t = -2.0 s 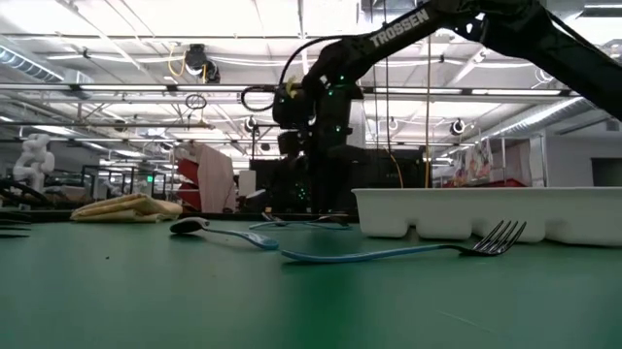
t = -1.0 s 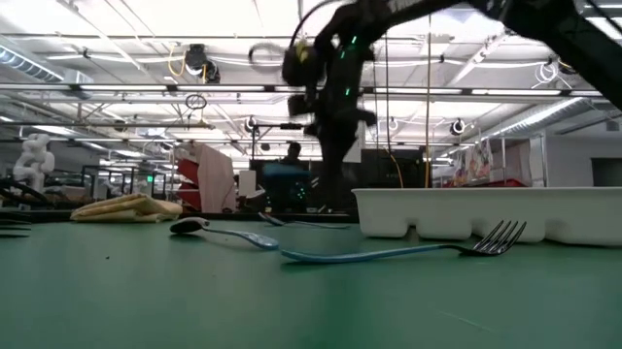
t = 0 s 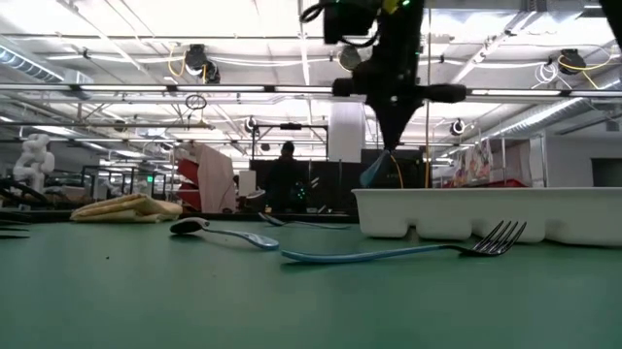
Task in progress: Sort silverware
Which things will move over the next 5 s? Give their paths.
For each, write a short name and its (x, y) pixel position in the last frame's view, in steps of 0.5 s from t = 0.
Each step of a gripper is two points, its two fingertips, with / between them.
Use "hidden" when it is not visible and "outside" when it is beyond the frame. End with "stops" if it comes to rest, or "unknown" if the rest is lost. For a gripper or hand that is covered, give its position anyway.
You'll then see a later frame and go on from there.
blue-handled fork: (383, 161) (404, 182) hidden hidden hidden hidden hidden hidden hidden hidden hidden
blue-handled fork: (408, 249) (408, 249) (408, 249) (408, 249) (408, 249) (408, 249) (408, 250) (408, 250) (408, 251) (414, 250) (403, 194)
white cutlery tray: (494, 214) (494, 214) (494, 214) (502, 214) (509, 214) stops
robot's right gripper: (390, 147)/(390, 147) (408, 174)/(408, 174) (406, 215)/(406, 215) (411, 218)/(399, 218) (389, 178)/(371, 175) (300, 126)/(307, 133) (393, 68)/(368, 91) (472, 210)/(438, 215) (442, 266)/(417, 264) (468, 295)/(466, 294) (441, 232)/(441, 232)

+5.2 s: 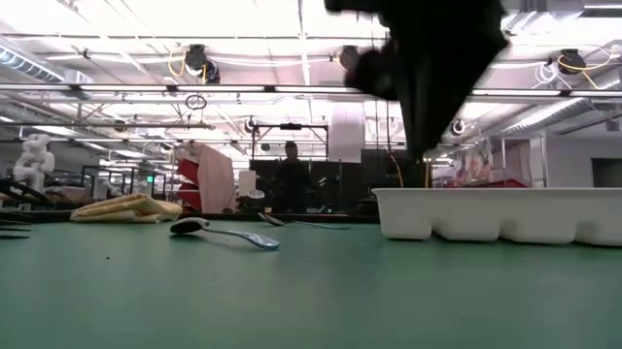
blue-handled fork: (394, 158) (408, 148) hidden hidden hidden hidden hidden hidden hidden hidden hidden
blue-handled spoon: (224, 233) (224, 233) (224, 233) (224, 233) (224, 233) (224, 233) (224, 233) (224, 233) (229, 233) (271, 180) (383, 110)
robot's right gripper: (422, 155)/(422, 155) (423, 131)/(423, 131) (416, 160)/(416, 160) (419, 184)/(419, 184) (427, 188)/(419, 188) (380, 142)/(367, 140) (244, 98)/(256, 108) (198, 197)/(218, 203) (213, 257)/(220, 257) (190, 170)/(190, 170) (413, 102)/(413, 102)

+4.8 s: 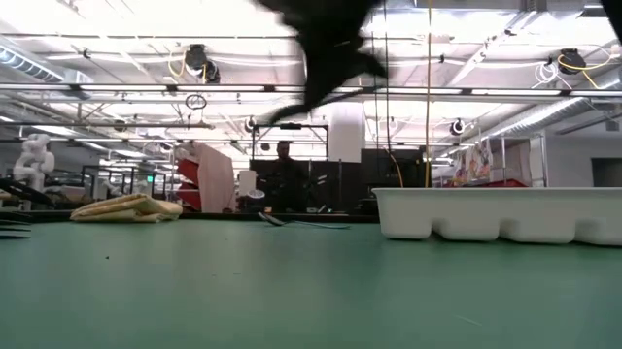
blue-handled spoon: (324, 102) (472, 122) (488, 143) (503, 163) (515, 179) hidden hidden hidden hidden hidden hidden
robot's right gripper: (296, 118)/(296, 118) (451, 137)/(451, 137) (520, 178)/(520, 178) (515, 182)/(515, 181) (507, 194)/(505, 191) (465, 172)/(465, 165) (239, 37)/(246, 56) (62, 82)/(88, 102) (10, 122)/(43, 137) outside/(12, 221) (16, 219)/(17, 219)

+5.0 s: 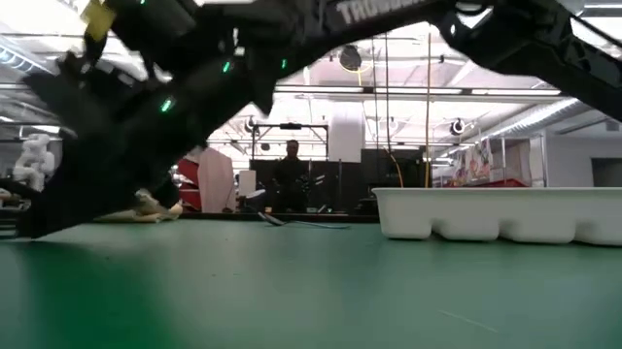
blue-handled fork: (6, 229) (134, 183) (263, 136) (372, 124) (415, 176) (411, 188) hidden hidden hidden hidden hidden
robot's right gripper: (16, 219)/(17, 219) (299, 96)/(299, 96) (343, 117)/(343, 117) (413, 113)/(413, 113) (436, 160)/(436, 160) (410, 166)/(407, 168) (305, 129)/(312, 133) (294, 205)/(304, 207) (309, 228)/(313, 228) (293, 187)/(293, 187) (309, 139)/(309, 139)

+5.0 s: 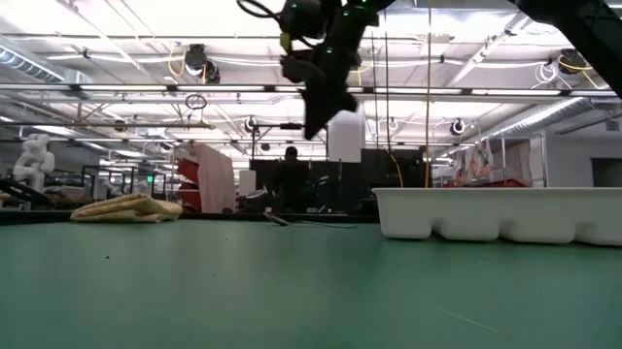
blue-handled spoon: (309, 223) (309, 223) (342, 193) (396, 142) (450, 91) hidden hidden hidden hidden hidden hidden
robot's left gripper: outside outside outside outside outside outside outside outside outside (115, 4)/outside (109, 100)/(108, 97)
robot's right gripper: (309, 139)/(309, 139) (302, 216)/(313, 217) (312, 227)/(313, 227) (329, 141)/(329, 141) (443, 93)/(443, 93) (484, 172)/(484, 172) (480, 197)/(486, 198) (419, 58)/(429, 72) outside outside (547, 79)/(541, 81)

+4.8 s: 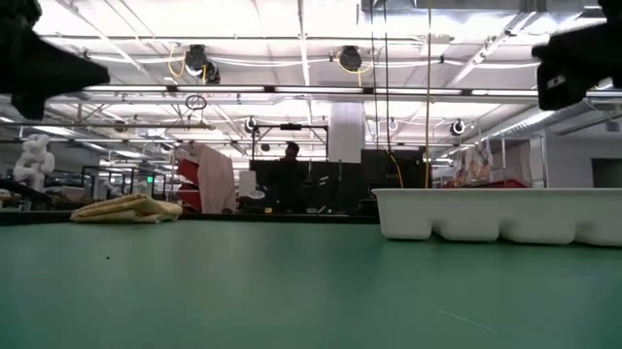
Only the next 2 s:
robot's left gripper: (110, 73)/(109, 69) (105, 131)/(103, 127) (36, 240)/(32, 239) stops
robot's right gripper: (552, 34)/(540, 42) (545, 88)/(544, 88) (600, 72)/(600, 72) stops

